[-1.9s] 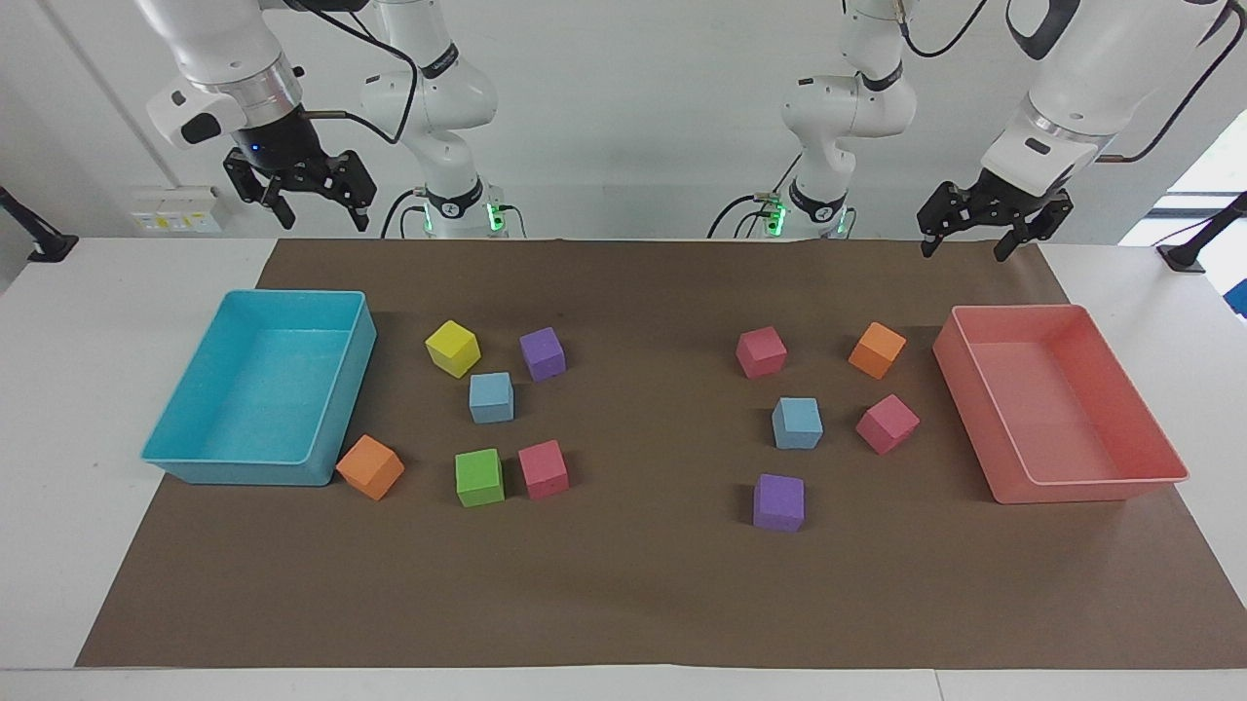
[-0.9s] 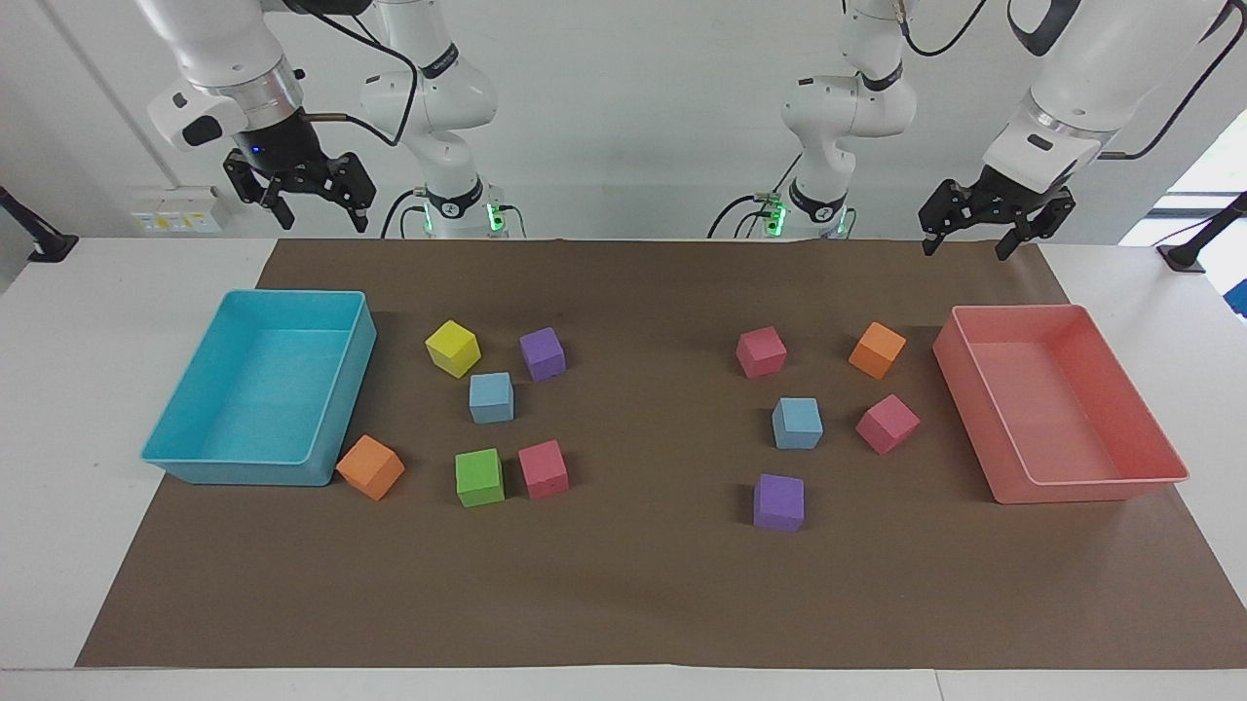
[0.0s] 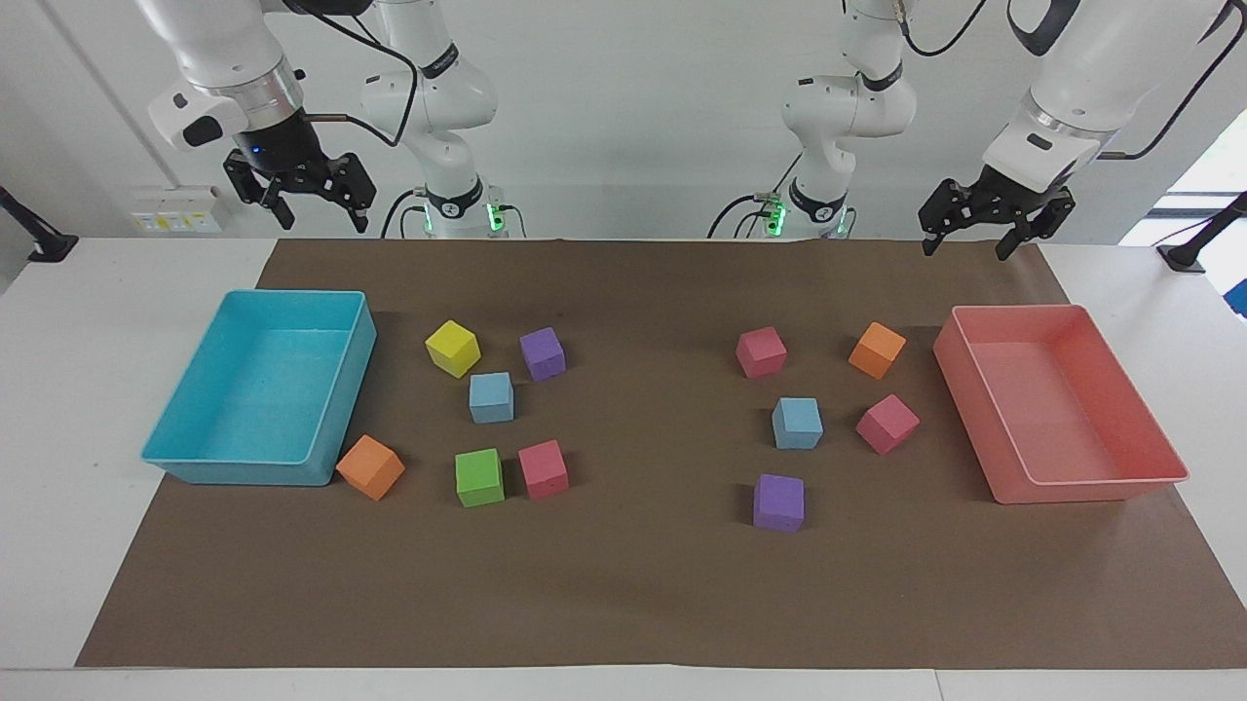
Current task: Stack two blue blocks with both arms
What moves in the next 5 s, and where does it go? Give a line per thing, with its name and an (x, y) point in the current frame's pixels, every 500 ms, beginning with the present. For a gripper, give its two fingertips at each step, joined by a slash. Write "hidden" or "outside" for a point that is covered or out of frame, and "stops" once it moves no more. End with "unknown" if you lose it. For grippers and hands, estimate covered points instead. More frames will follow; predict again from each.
robot's right gripper: (291, 223)/(359, 227) (285, 224)/(354, 228) (285, 224)/(354, 228) (285, 224)/(354, 228) (286, 222)/(354, 227) (281, 221)/(349, 227) (290, 230)/(358, 235) (347, 285)/(411, 290) (384, 330)/(444, 336) (412, 356)/(470, 359) (449, 391)/(504, 391)

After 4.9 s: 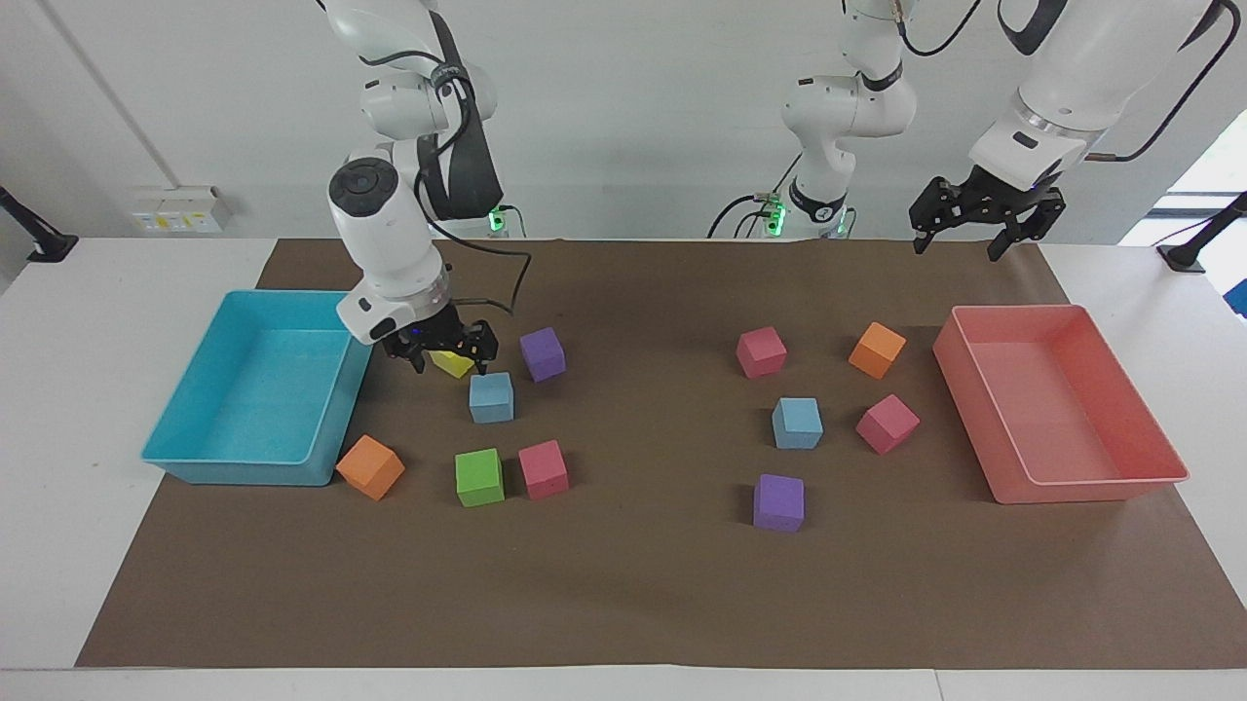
light blue block: (491, 397) (491, 397) (491, 397) (492, 397) (493, 397) (493, 397) (494, 399) (496, 399) (529, 390) (587, 386) (630, 392)
robot's right gripper: (438, 383)/(495, 383) (462, 400)/(515, 398) (462, 402)/(514, 398) (467, 405)/(518, 401) (472, 404)/(523, 399) (470, 400)/(521, 395) (479, 402)/(513, 398) (478, 403)/(513, 400) (509, 390)/(545, 388) (588, 389)/(623, 387) (627, 396)/(660, 395)

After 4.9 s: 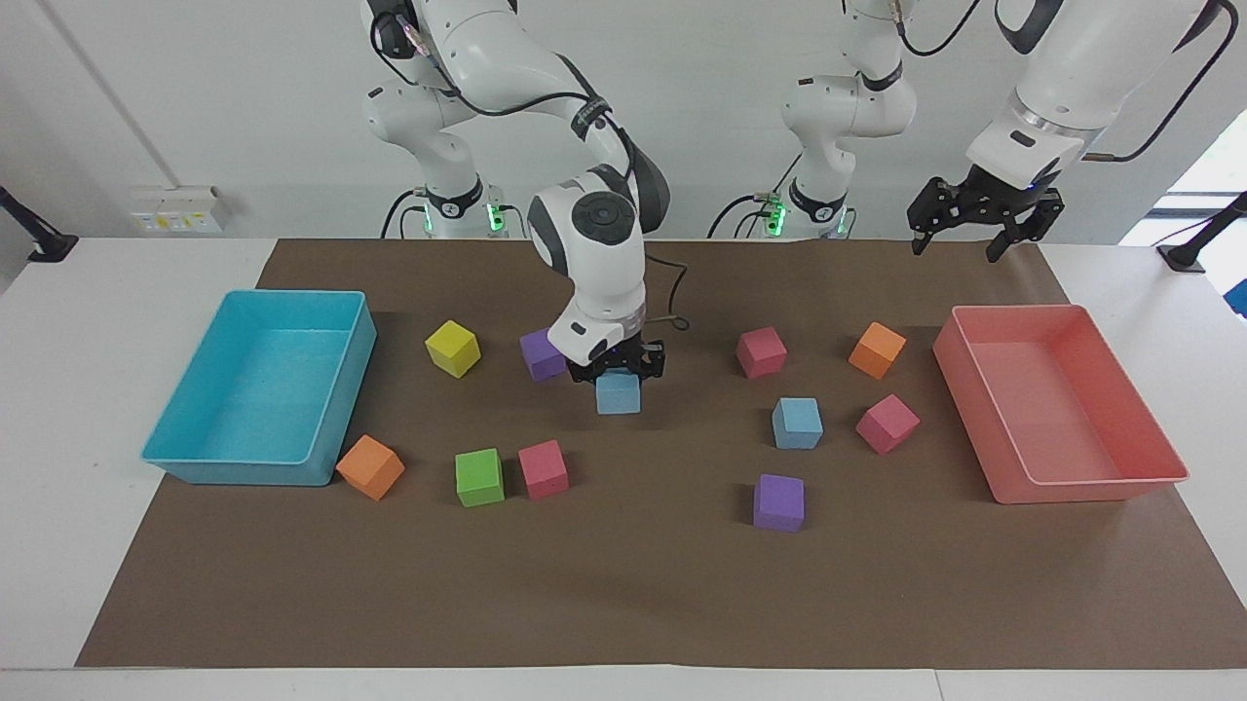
light blue block: (618, 389) (658, 397) stops
robot's left gripper: (923, 250)/(992, 256) (923, 250)/(992, 256) (923, 250)/(992, 256) (923, 250)/(992, 256) (923, 250)/(992, 256) (923, 250)/(992, 256) (915, 249)/(985, 255) (914, 250)/(984, 257) (908, 251)/(979, 259) (904, 251)/(975, 259) (953, 256)/(1022, 258)
robot's right gripper: (616, 395)/(650, 394) (641, 400)/(673, 399) (639, 404)/(671, 403) (636, 404)/(668, 403) (635, 404)/(668, 403) (627, 401)/(678, 400) (634, 397)/(686, 395) (632, 387)/(688, 384) (561, 350)/(621, 352) (514, 361)/(570, 360) (553, 375)/(597, 378)

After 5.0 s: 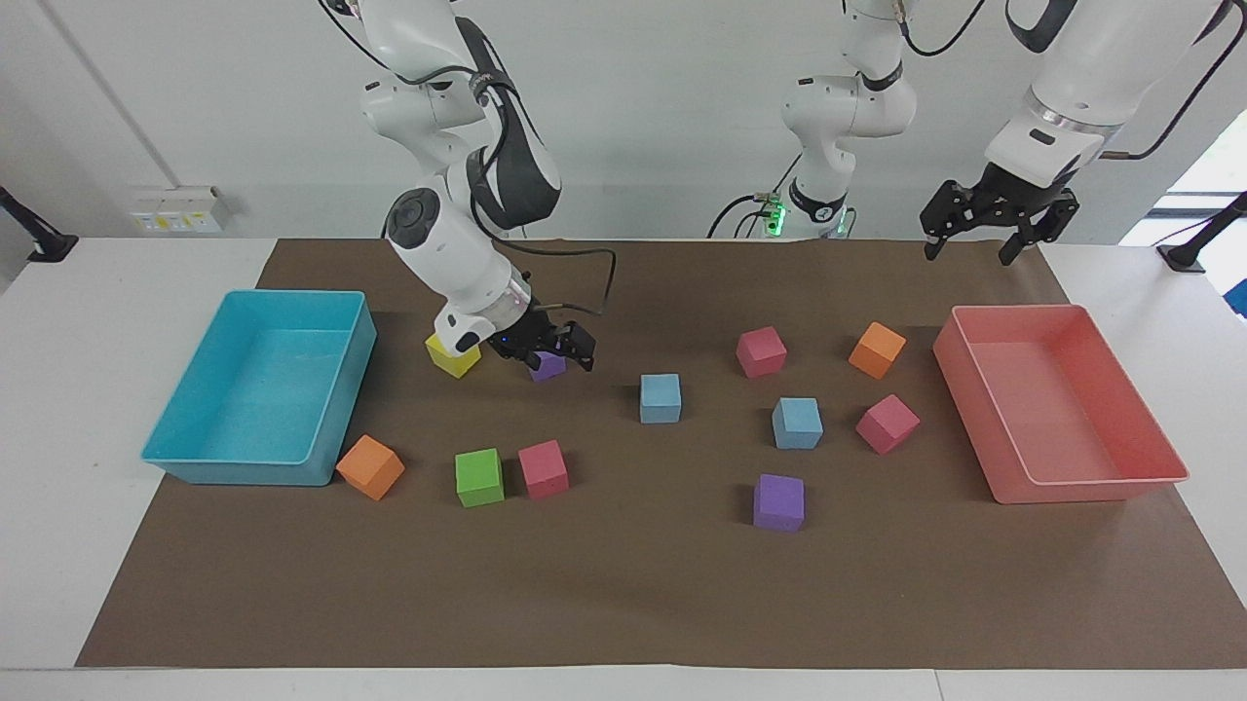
robot's left gripper: (953, 256)/(1022, 258) (938, 206)/(1001, 208) (939, 204)/(1002, 205) (937, 204)/(1000, 205) (916, 237)/(984, 242) (888, 299)/(955, 303) (824, 362)/(884, 365) (776, 411)/(831, 414) (777, 421)/(831, 423) (775, 422)/(828, 424) (784, 426)/(816, 427)
robot's right gripper: (552, 375)/(597, 378) (578, 387)/(613, 396) (589, 394)/(613, 402) (607, 398)/(607, 398) stops

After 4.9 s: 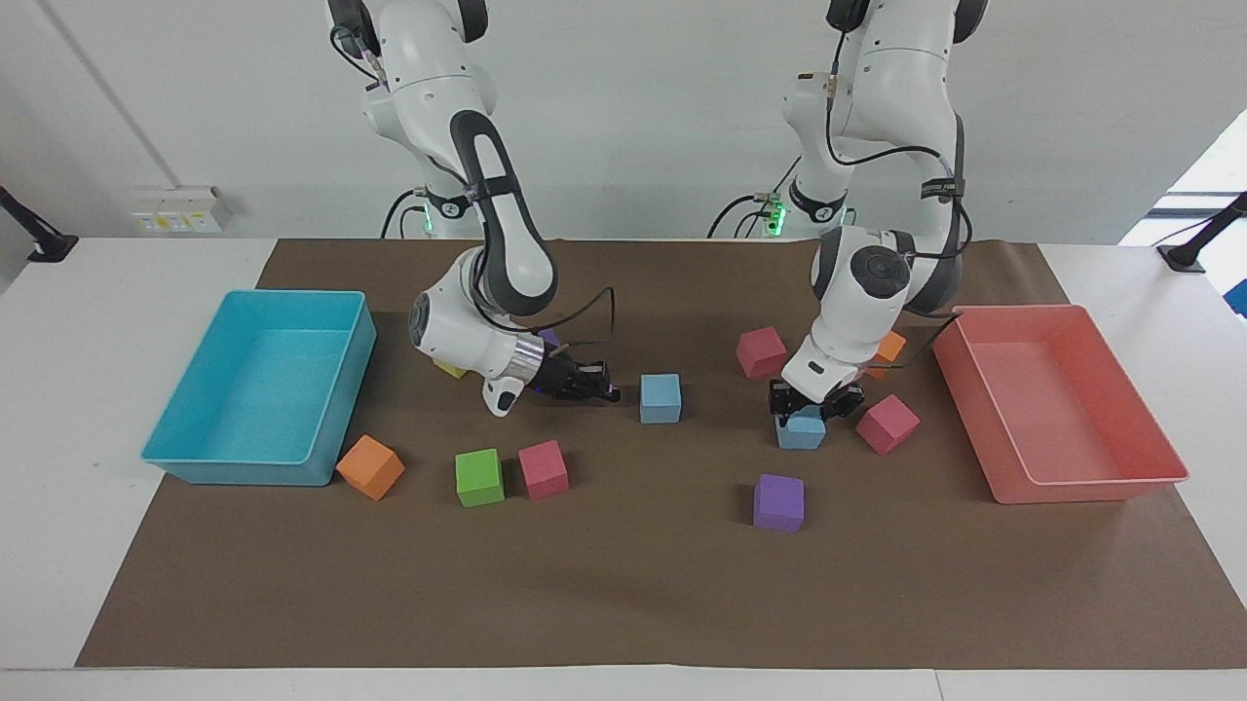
light blue block: (799, 423) (799, 423) (742, 400) (694, 382) (668, 376) stops
robot's left gripper: (784, 426)/(816, 427) (783, 424)/(814, 426) (725, 400)/(757, 400) (668, 381)/(700, 380) (650, 375)/(682, 376) stops

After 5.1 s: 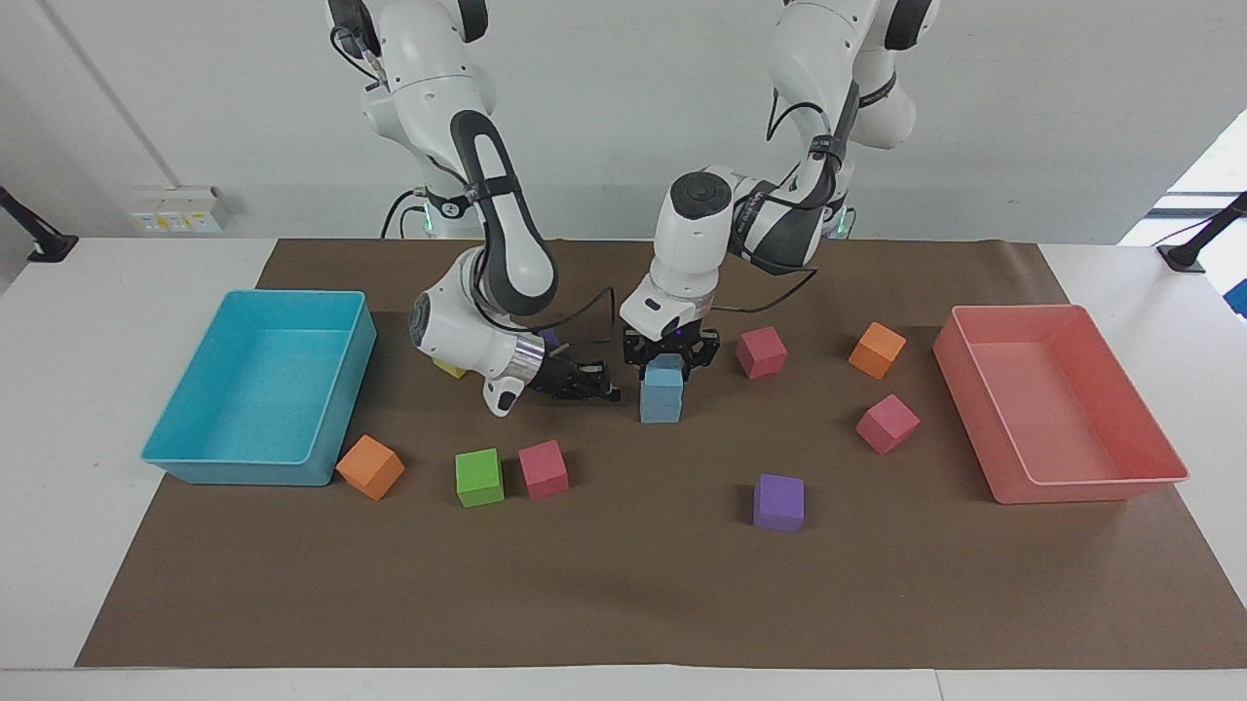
robot's left gripper: (640, 377)/(684, 378) (641, 364)/(696, 366) (747, 322)/(808, 325) (856, 288)/(924, 296) (922, 248)/(993, 253) (927, 246)/(997, 251) (940, 249)/(1010, 254) stops
robot's right gripper: (616, 398)/(616, 398) (616, 398)/(616, 398) (609, 402)/(609, 402) (597, 400)/(605, 398) (532, 399)/(576, 387) (467, 400)/(523, 386) (403, 374)/(466, 362) (329, 320)/(399, 314) (286, 256)/(359, 253) (279, 225)/(352, 223) (275, 221)/(347, 219)

